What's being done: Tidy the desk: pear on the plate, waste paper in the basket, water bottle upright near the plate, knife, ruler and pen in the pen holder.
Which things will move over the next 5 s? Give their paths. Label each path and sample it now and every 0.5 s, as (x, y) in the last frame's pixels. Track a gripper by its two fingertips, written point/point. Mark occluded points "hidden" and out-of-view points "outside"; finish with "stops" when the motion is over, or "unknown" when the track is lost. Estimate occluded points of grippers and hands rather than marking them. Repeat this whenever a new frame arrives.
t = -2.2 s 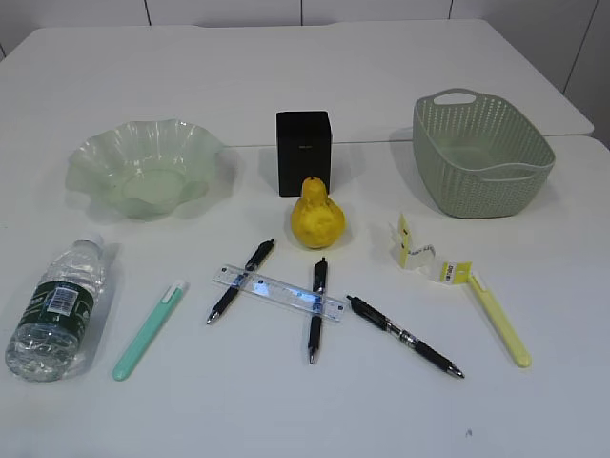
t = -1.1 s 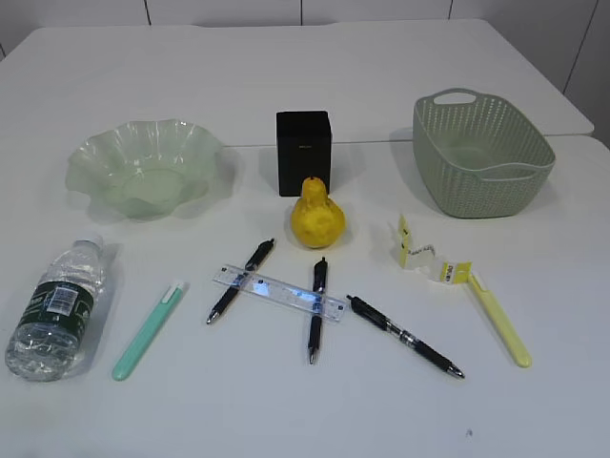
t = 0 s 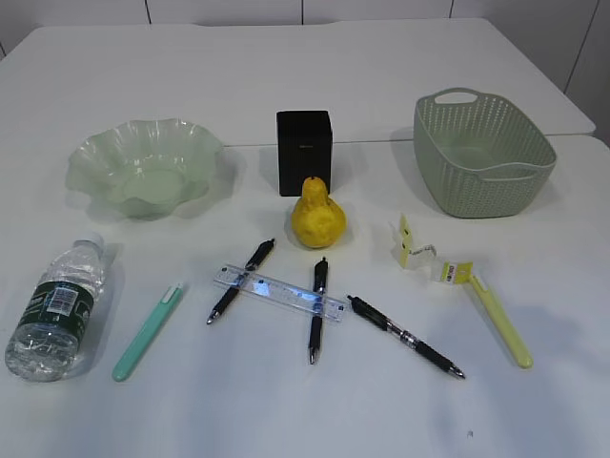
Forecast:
yellow pear: (317, 216) (317, 216) (317, 216) (317, 216) (317, 216) (317, 216) (317, 216) (317, 216) (317, 216) (319, 217) (299, 230)
robot's left gripper: outside (109, 53)/(148, 54) (263, 135)/(305, 146) (293, 159)/(334, 171) (300, 155)/(339, 167) (299, 176)/(337, 188) (301, 183)/(339, 194) (303, 183)/(336, 193) (303, 187)/(333, 196) (306, 190)/(323, 196) (290, 199)/(307, 206)
robot's right gripper: outside (596, 187)/outside (590, 192)/outside (584, 191)/outside stops

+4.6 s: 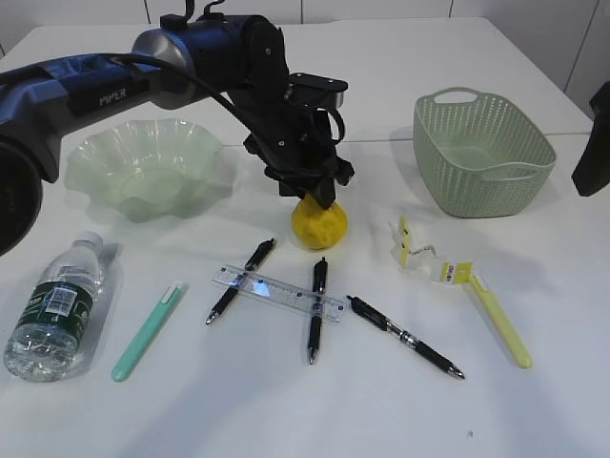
yellow pear: (319, 218) (295, 231) (274, 181) (239, 134) (163, 120) (153, 161) (152, 169) stops
robot's left gripper: (305, 190)/(322, 196) (288, 203)/(305, 210) (282, 157)/(300, 163) (224, 99)/(244, 103) (136, 84)/(157, 87) (134, 136)/(153, 138) (136, 151)/(154, 153) (132, 147)/(161, 150) (115, 119)/(151, 121) (57, 34)/(99, 35) outside
robot's right gripper: (583, 190)/outside (583, 190)/outside (583, 190)/outside (583, 190)/outside (583, 190)/outside (579, 189)/outside (579, 189)/outside (578, 188)/outside (572, 187)/outside (477, 206)/(523, 209) (426, 210)/(461, 194)

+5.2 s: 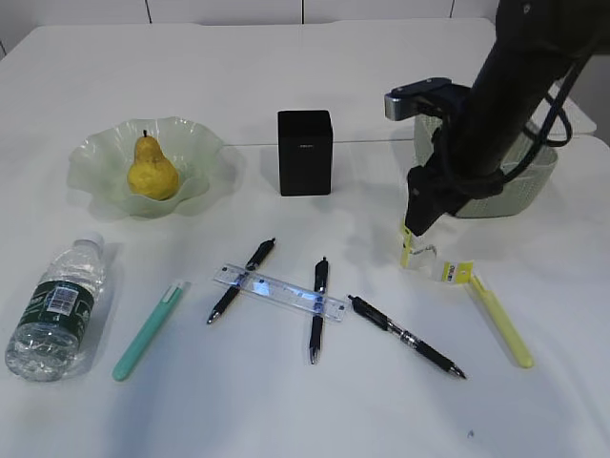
yellow and white waste paper: (428, 257) (433, 259) (433, 260) (428, 247) (416, 215) (404, 183) (411, 139) (474, 117) (508, 133) (494, 160) (487, 170)
robot's right gripper: (415, 229)/(445, 211) (407, 267)/(435, 249) (405, 267)/(432, 249) (406, 264)/(425, 251) (415, 257)/(416, 256) (412, 221)/(413, 220) (401, 114)/(402, 113) (490, 95)/(491, 95) (510, 130)/(511, 130) (483, 146)/(521, 145) (486, 90)/(531, 92)

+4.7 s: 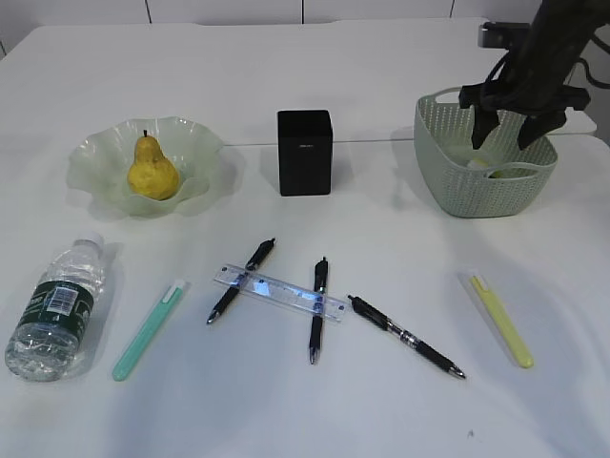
clear water bottle with green label: (58, 310) (58, 310) (58, 310) (58, 310) (58, 310) (58, 310) (58, 310) (55, 310) (41, 269) (21, 180) (35, 147)
robot's left gripper: outside outside outside/(28, 15) (18, 154)/(73, 150) (33, 240)/(87, 238) (35, 280)/(90, 279) (40, 298)/(93, 297) (49, 298)/(84, 298) (47, 283)/(81, 283) outside/(26, 145) (15, 146)/(50, 148)
robot's right gripper: (478, 144)/(519, 144) (502, 52)/(549, 55) (563, 62)/outside outside outside stops

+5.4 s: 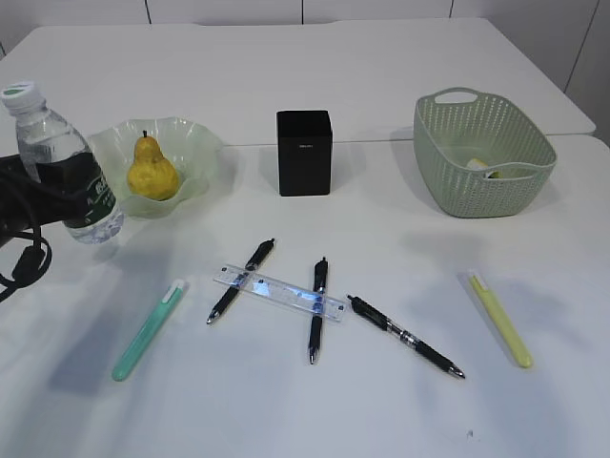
clear water bottle with green label: (67, 167) (67, 175) (90, 199) (93, 206) stops
robot's left gripper: (53, 156)/(85, 158) (54, 164)/(86, 164) (80, 192)/(110, 195) (82, 195)/(114, 200) (76, 192)/(118, 197) (75, 196)/(119, 201) (69, 177)/(115, 182) (54, 139)/(102, 144) (42, 101)/(92, 107) outside/(34, 32) outside/(11, 0)

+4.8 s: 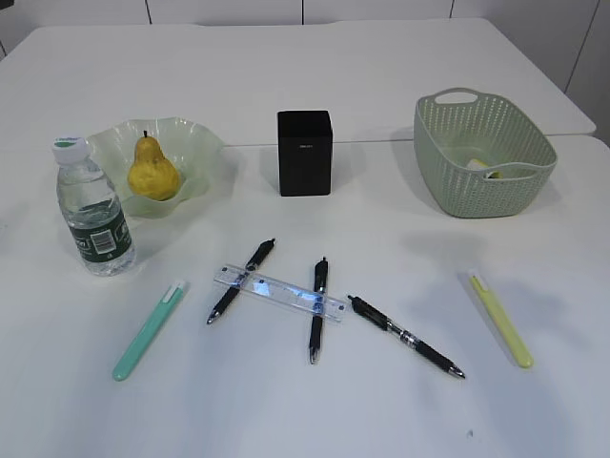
robot's left gripper: outside outside/(56, 111) (91, 238)/(136, 252) (138, 269)/(176, 283) (151, 280)/(186, 295) (145, 292)/(179, 306) (146, 296)/(178, 309) (148, 302)/(180, 315) (150, 303)/(182, 315) (154, 308)/(185, 319) (162, 310)/(182, 317)

